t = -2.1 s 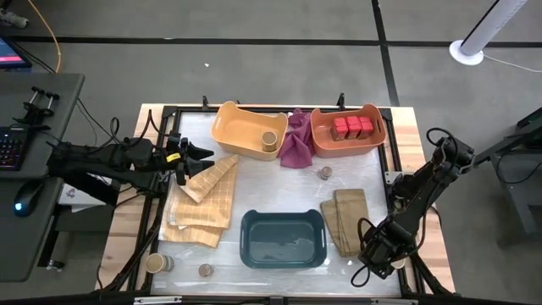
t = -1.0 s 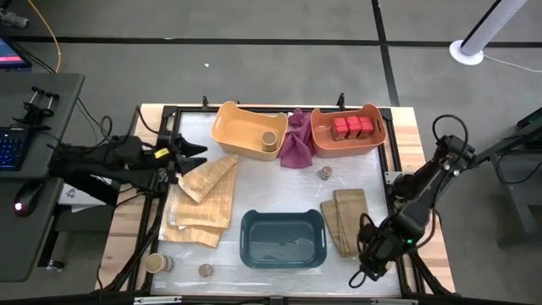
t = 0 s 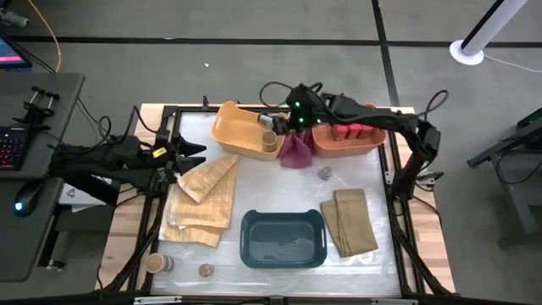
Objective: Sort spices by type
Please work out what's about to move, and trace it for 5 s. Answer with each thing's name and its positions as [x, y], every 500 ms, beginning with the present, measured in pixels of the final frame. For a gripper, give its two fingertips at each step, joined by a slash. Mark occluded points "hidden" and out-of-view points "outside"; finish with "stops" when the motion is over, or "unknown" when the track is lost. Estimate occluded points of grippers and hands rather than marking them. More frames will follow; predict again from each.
robot's left gripper: [207, 148]/[207, 158] [226, 131]/[233, 139] [240, 106]/[246, 119] [256, 118]/[257, 121] [259, 123]/[259, 123] [265, 127]/[265, 127] [261, 117]/[261, 117] [250, 116]/[250, 117] [242, 115]/[243, 116] [244, 119]/[244, 119] [249, 124]/[249, 124]
robot's right gripper: [272, 131]/[284, 128] [276, 124]/[286, 116] [276, 131]/[286, 121] [279, 131]/[289, 122] [277, 136]/[288, 128] [274, 138]/[285, 128] [273, 136]/[285, 126] [261, 129]/[272, 121] [262, 123]/[273, 114] [264, 120]/[275, 112] [283, 129]/[295, 119]

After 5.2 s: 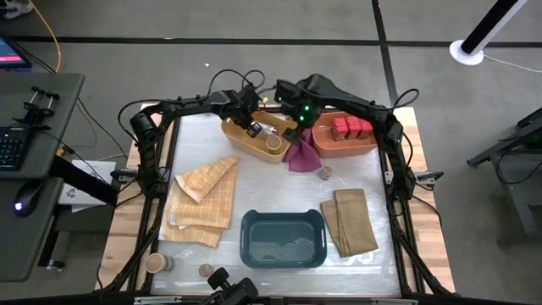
clear spice jar with tan lid: [274, 145] [274, 145] [274, 146] [273, 146] [272, 147] [269, 145] [268, 145] [265, 145] [260, 143] stops
yellow plastic basket: [258, 136] [258, 136] [259, 136] [258, 136] [257, 137] [254, 136] [251, 136] [249, 135] stops
robot's left gripper: [249, 124]/[249, 124] [249, 125]/[249, 125] [249, 126]/[249, 126] [253, 123]/[253, 123] [254, 122]/[254, 122] [250, 122]/[250, 122] [252, 126]/[252, 126] [255, 129]/[255, 129] [256, 125]/[256, 125] [257, 125]/[257, 125] [264, 123]/[264, 123]
robot's right gripper: [295, 140]/[305, 128] [300, 144]/[303, 139] [299, 147]/[299, 146] [293, 146]/[293, 146] [288, 146]/[288, 146] [286, 145]/[286, 145] [285, 145]/[285, 145] [281, 144]/[281, 144] [279, 142]/[279, 142] [279, 141]/[279, 141] [279, 132]/[279, 132]

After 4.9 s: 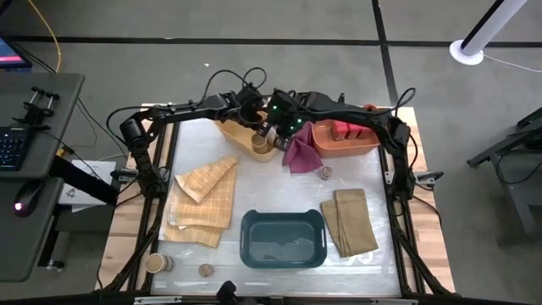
robot's left gripper: [262, 123]/[262, 124] [271, 125]/[271, 125] [278, 134]/[278, 134] [261, 127]/[261, 127] [226, 189]/[226, 189] [201, 241]/[199, 246] [180, 263]/[168, 280] [163, 263]/[156, 282] [164, 262]/[160, 281] [167, 251]/[161, 275] [158, 252]/[154, 277]
robot's right gripper: [278, 135]/[278, 135] [285, 116]/[285, 116] [289, 109]/[289, 109] [289, 106]/[289, 106] [272, 116]/[272, 116] [255, 167]/[255, 167] [270, 209]/[271, 208] [277, 213]/[282, 205] [276, 210]/[282, 198] stops

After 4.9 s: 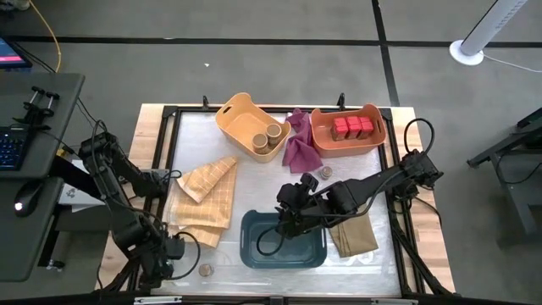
clear spice jar with tan lid: hidden [159, 263] [159, 263] [159, 263] hidden hidden hidden [215, 174] [237, 130] [247, 125] [251, 126]
robot's left gripper: [160, 252]/[157, 276] [159, 246]/[153, 271] [158, 251]/[151, 276] [161, 250]/[155, 274] [160, 251]/[154, 275] [160, 254]/[157, 272] [174, 237]/[176, 253] [204, 159]/[212, 170] [228, 112]/[235, 122] [238, 118]/[244, 128] [247, 118]/[254, 127]
robot's right gripper: [276, 208]/[283, 196] [276, 208]/[283, 197] [276, 208]/[283, 197] [276, 209]/[283, 197] [276, 209]/[283, 197] [277, 208]/[283, 197] [282, 212]/[288, 200] [290, 192]/[297, 179] [288, 162]/[298, 154] [293, 147]/[304, 142] [305, 137]/[316, 132]

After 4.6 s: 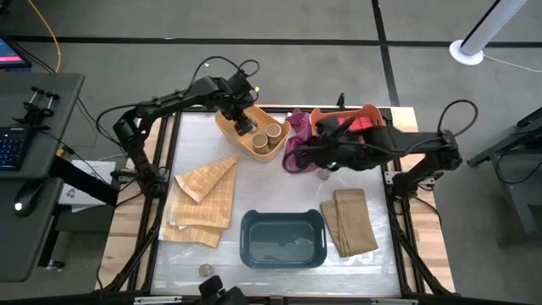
robot's left gripper: [240, 116]/[246, 126] [249, 119]/[255, 128] [251, 118]/[259, 129] [254, 99]/[263, 110] [252, 122]/[255, 134] [239, 135]/[237, 144] [239, 132]/[237, 140] stops
robot's right gripper: [297, 143]/[308, 138] [307, 138]/[318, 132] [308, 138]/[319, 132] [311, 137]/[322, 132] [326, 142]/[337, 137] [324, 177]/[335, 175] [323, 170]/[334, 169] [323, 170]/[334, 168] [318, 171]/[334, 167] stops

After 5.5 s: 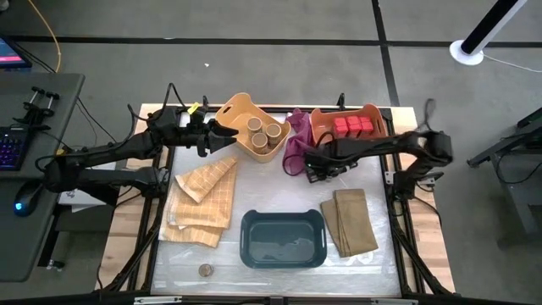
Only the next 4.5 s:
robot's left gripper: [239, 132]/[237, 139] [238, 130]/[237, 137] [238, 130]/[237, 137] [239, 132]/[237, 140] [239, 133]/[237, 141] [239, 133]/[237, 142] [239, 133]/[237, 142] [239, 133]/[237, 142] [239, 134]/[237, 142] [241, 167]/[235, 175]
robot's right gripper: [323, 174]/[331, 171] [296, 197]/[300, 190] [301, 235]/[302, 224] [297, 229]/[298, 218] [299, 232]/[300, 221] [298, 233]/[299, 222] [298, 237]/[299, 222] [298, 236]/[299, 217] [282, 202]/[288, 183] [302, 191]/[313, 174]

